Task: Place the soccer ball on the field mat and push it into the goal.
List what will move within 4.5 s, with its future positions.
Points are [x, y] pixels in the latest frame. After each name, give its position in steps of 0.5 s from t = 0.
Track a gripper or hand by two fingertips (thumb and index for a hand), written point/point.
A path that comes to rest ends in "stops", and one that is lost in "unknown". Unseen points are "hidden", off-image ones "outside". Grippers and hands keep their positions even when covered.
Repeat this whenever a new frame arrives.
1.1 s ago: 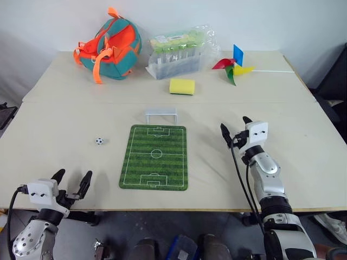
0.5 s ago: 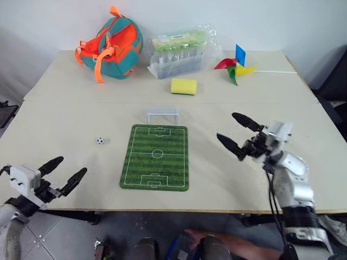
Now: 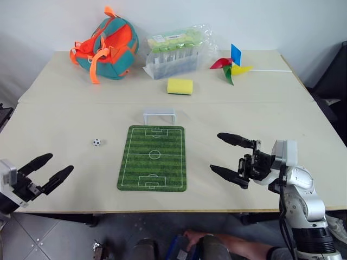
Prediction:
small soccer ball: [100, 141] [100, 141] [100, 141] [100, 141] [136, 154] [158, 181] [158, 178] stops
blue plastic box: [179, 251] [182, 222] hidden hidden hidden hidden hidden hidden hidden hidden
left gripper: [52, 154]/[73, 166] [59, 141]/[81, 151] [82, 139]/[96, 145] [102, 138]/[108, 141] [143, 149]/[145, 158] [165, 177]/[165, 186] [163, 168]/[164, 184] [155, 168]/[156, 188] [139, 197]/[140, 202] [163, 183]/[164, 187]
right gripper: [210, 166]/[217, 135] [210, 161]/[219, 133] [209, 161]/[219, 133] [208, 161]/[219, 133] [220, 177]/[226, 147] [224, 192]/[227, 160] [220, 192]/[222, 160] [218, 192]/[219, 160] [220, 195]/[221, 161] [222, 201]/[224, 169]
human hand: [188, 250]/[183, 234] [195, 226]/[198, 214] outside outside outside outside outside outside outside outside

